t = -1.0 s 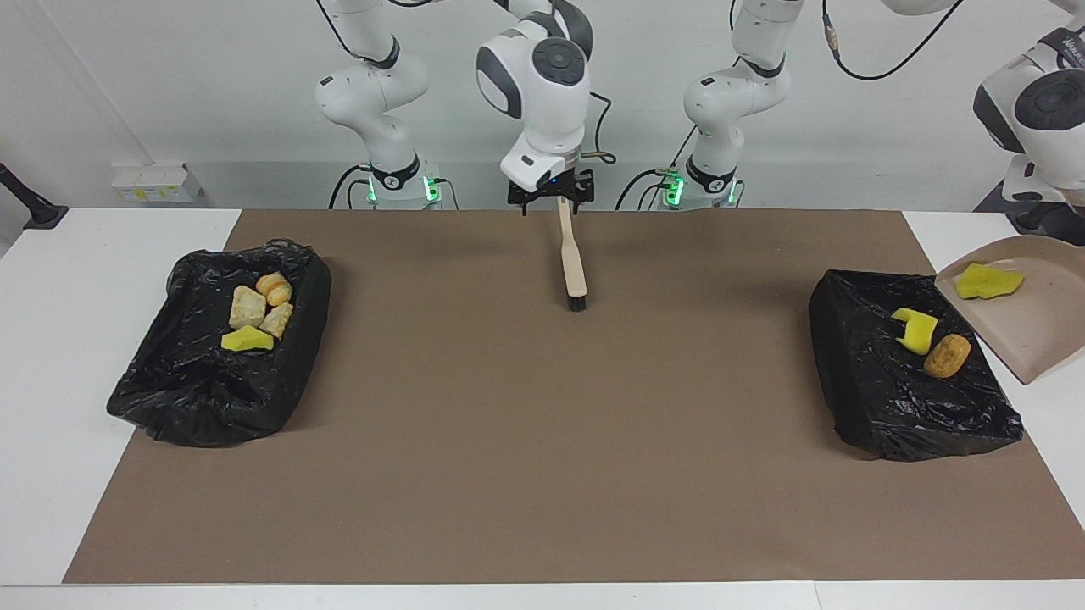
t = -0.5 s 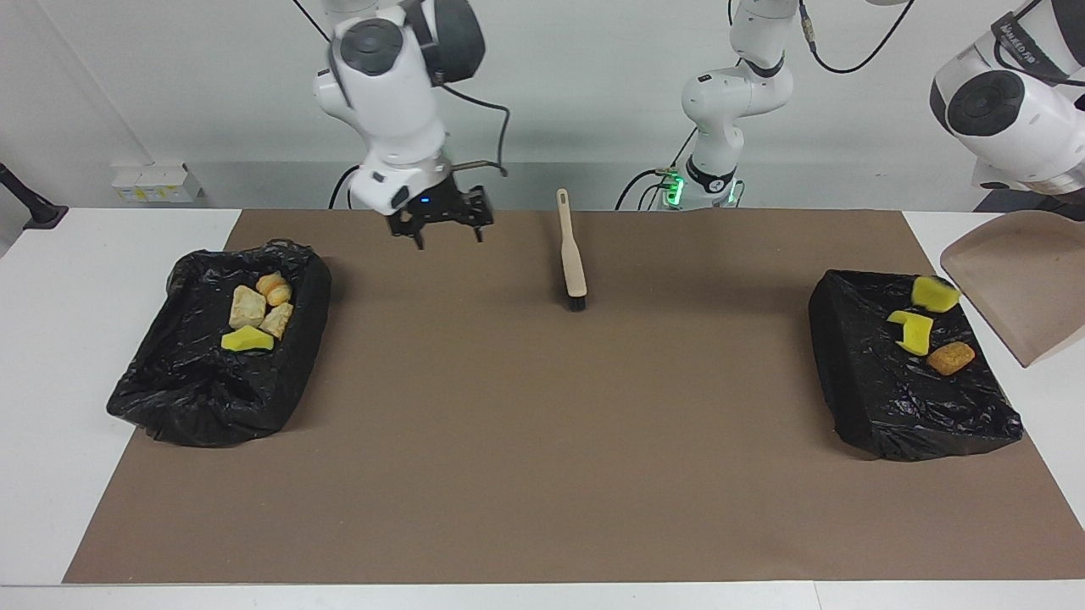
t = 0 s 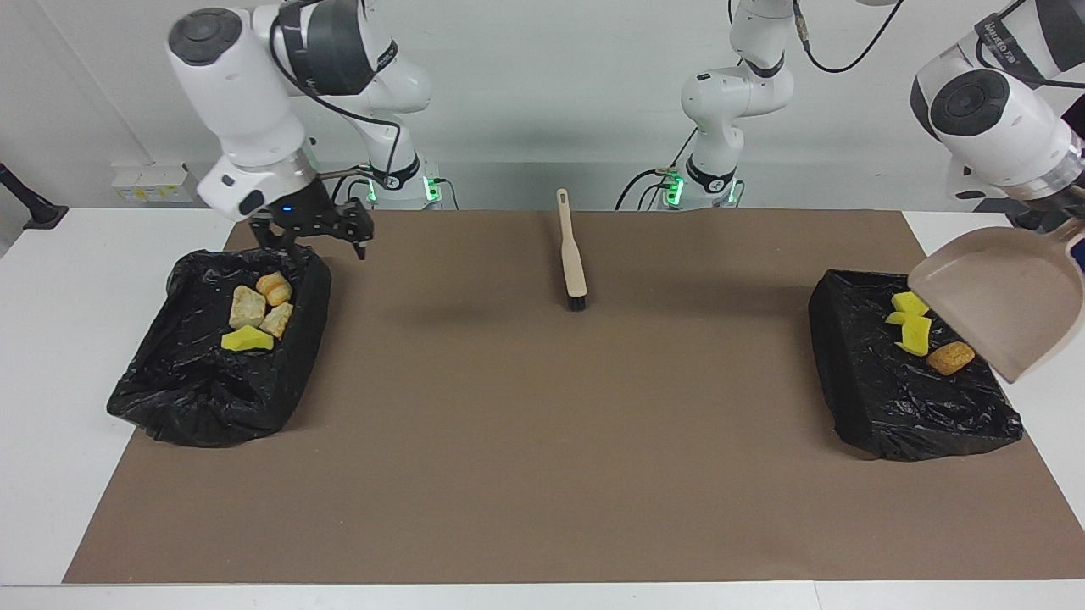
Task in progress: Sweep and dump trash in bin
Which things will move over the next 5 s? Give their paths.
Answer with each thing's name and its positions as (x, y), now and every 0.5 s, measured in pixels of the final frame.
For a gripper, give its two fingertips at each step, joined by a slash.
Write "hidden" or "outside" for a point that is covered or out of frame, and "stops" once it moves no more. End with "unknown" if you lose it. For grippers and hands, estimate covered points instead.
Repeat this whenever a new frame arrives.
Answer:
beige dustpan: (1004, 297) (869, 339) (753, 378) (655, 407) (596, 415) (576, 418) stops
robot's left gripper: outside (920, 259)/(940, 268) (772, 297)/(790, 301) (641, 334)/(657, 335) (586, 340)/(602, 341) (566, 348)/(581, 349) (569, 353)/(605, 354) (650, 327)/(705, 329) (789, 236)/(854, 243) (840, 193)/(908, 202) (839, 184)/(905, 190)
robot's right gripper: (302, 262)/(360, 256) (249, 240)/(308, 239) (247, 230)/(307, 229) stops

